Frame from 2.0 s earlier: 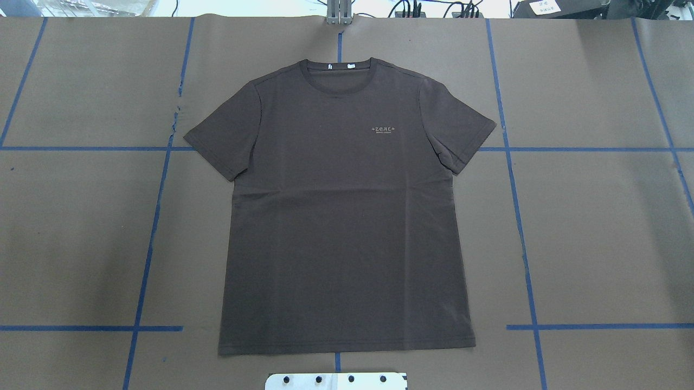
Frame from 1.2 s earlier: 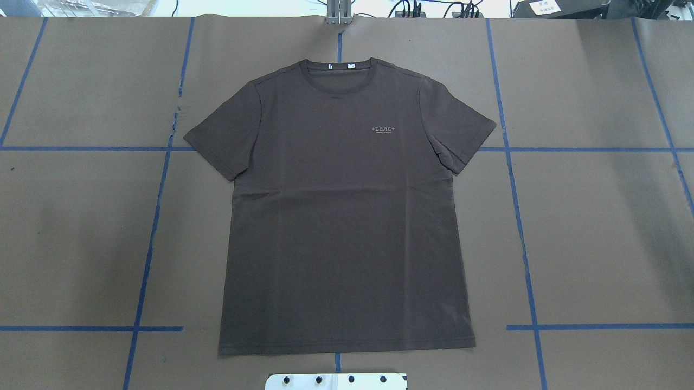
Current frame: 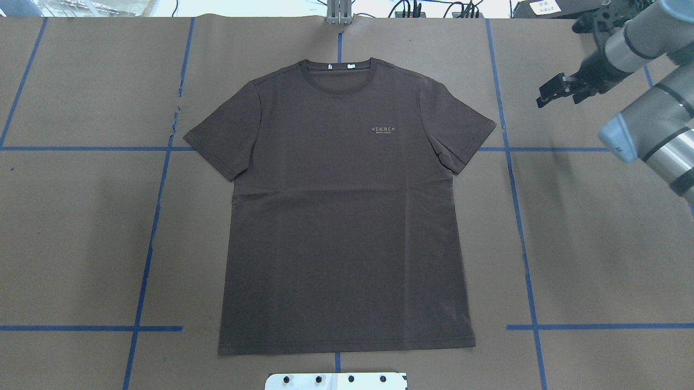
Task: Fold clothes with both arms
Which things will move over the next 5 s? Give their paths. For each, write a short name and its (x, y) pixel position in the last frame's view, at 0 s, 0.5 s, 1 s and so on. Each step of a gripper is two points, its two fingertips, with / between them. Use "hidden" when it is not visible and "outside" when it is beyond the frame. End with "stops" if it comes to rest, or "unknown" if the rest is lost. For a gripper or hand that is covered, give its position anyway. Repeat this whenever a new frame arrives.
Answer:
robot's right gripper: (540, 105)/(573, 101) (486, 110)/(520, 107) (474, 116)/(508, 114) (476, 122)/(510, 121) (477, 126)/(507, 124) (478, 128)/(504, 126) (484, 127)/(492, 127) (474, 117)/(474, 117) (427, 95)/(428, 95) (388, 112)/(388, 112) (382, 116)/(385, 115)

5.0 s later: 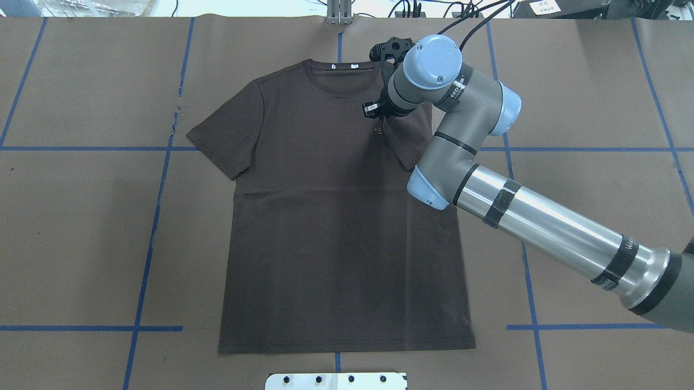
robot's left gripper: outside outside (52, 65)/(90, 67) (140, 118)/(178, 115) (172, 135)/(209, 130) (170, 134)/(206, 130) (169, 132)/(205, 128) (172, 131)/(207, 127) (176, 131)/(208, 127) (185, 130)/(204, 128) (191, 131)/(200, 130)
robot's right gripper: (381, 115)/(385, 115) (386, 113)/(416, 110) (447, 110)/(485, 109) (491, 109)/(528, 107) (491, 114)/(528, 112) (488, 116)/(525, 113) stops

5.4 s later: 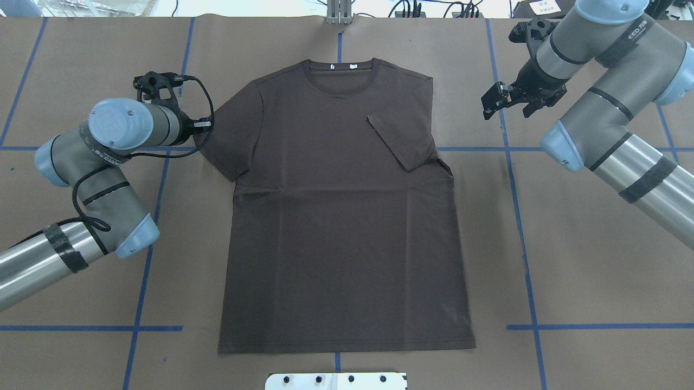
robot's left gripper: (198, 129)/(199, 129) (231, 119)/(232, 119) (288, 135)/(289, 135) (310, 137)/(311, 137) (314, 133)/(315, 133) (302, 137)/(327, 130) (248, 155)/(288, 151) (185, 175)/(228, 171) (173, 179)/(217, 176) stops
robot's right gripper: (487, 117)/(523, 115) (486, 117)/(523, 114) (486, 117)/(523, 114) (487, 117)/(523, 115) (486, 116)/(523, 114) (486, 116)/(523, 115) (485, 145)/(524, 146) (474, 231)/(517, 235) (450, 304)/(494, 309) (449, 323)/(492, 328) (450, 328)/(490, 332)

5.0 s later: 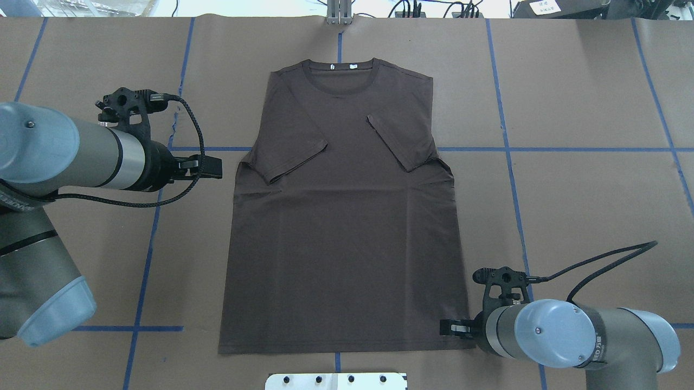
robot's left gripper: (175, 177)/(219, 173) (175, 177)/(219, 173) (175, 177)/(219, 173) (183, 222)/(226, 211) (201, 310)/(243, 291) (192, 353)/(234, 331) (199, 362)/(241, 341) (202, 362)/(241, 341) (213, 357)/(236, 345) (221, 353)/(229, 348) (225, 348)/(226, 348)
robot's right gripper: (450, 329)/(489, 333) (455, 333)/(481, 336) (464, 333)/(466, 333) (463, 316)/(464, 316) (465, 303)/(466, 303) (461, 298)/(462, 298) (460, 296)/(461, 296) stops

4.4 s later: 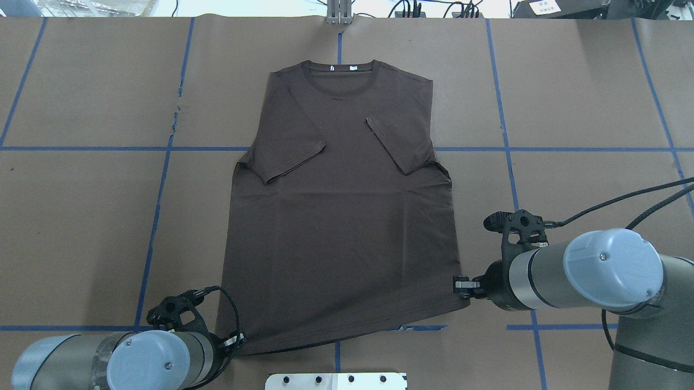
dark brown T-shirt: (340, 209) (340, 210) (342, 220) (346, 247) (344, 239) (343, 215) (342, 193) (340, 181) (339, 175) stops
robot's left gripper: (215, 356)/(233, 346) (226, 349)/(227, 348) (217, 353)/(219, 353) outside (212, 371)/(213, 370) (211, 268)/(213, 268) (210, 203)/(212, 202) (207, 161)/(208, 161) (222, 139)/(223, 139) (236, 130)/(238, 130) (225, 127)/(244, 122)
robot's right gripper: (463, 292)/(464, 292) (463, 291)/(464, 291) (472, 309)/(473, 309) (491, 369)/(492, 369) (476, 321)/(477, 321) (459, 237)/(460, 237) (454, 160)/(455, 160) (454, 116)/(455, 116) (444, 106)/(445, 106) (440, 119)/(440, 119) (435, 120)/(447, 121)

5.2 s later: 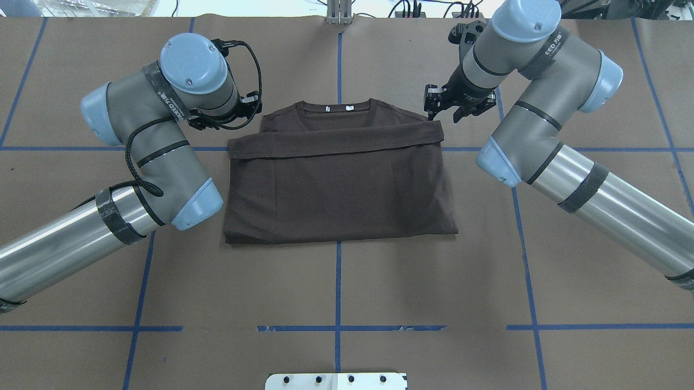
dark brown T-shirt: (339, 175) (339, 175) (339, 175) (339, 176) (343, 178) (352, 185) (402, 238) (415, 265) stops
robot's left gripper: (219, 125)/(247, 117) (214, 121)/(254, 110) (213, 121)/(255, 108) (213, 120)/(255, 107) (213, 120)/(255, 108) (213, 120)/(255, 107) (211, 120)/(253, 107) (221, 145)/(263, 130) (262, 243)/(298, 223) (275, 286)/(305, 267) (283, 287)/(300, 276)
robot's right gripper: (431, 117)/(454, 119) (422, 153)/(460, 157) (433, 209)/(472, 212) (432, 227)/(469, 229) (441, 232)/(456, 232) (462, 240)/(463, 240) (507, 331)/(509, 331) (486, 370)/(508, 368) (455, 274)/(499, 278) (459, 249)/(503, 255) (460, 246)/(504, 252)

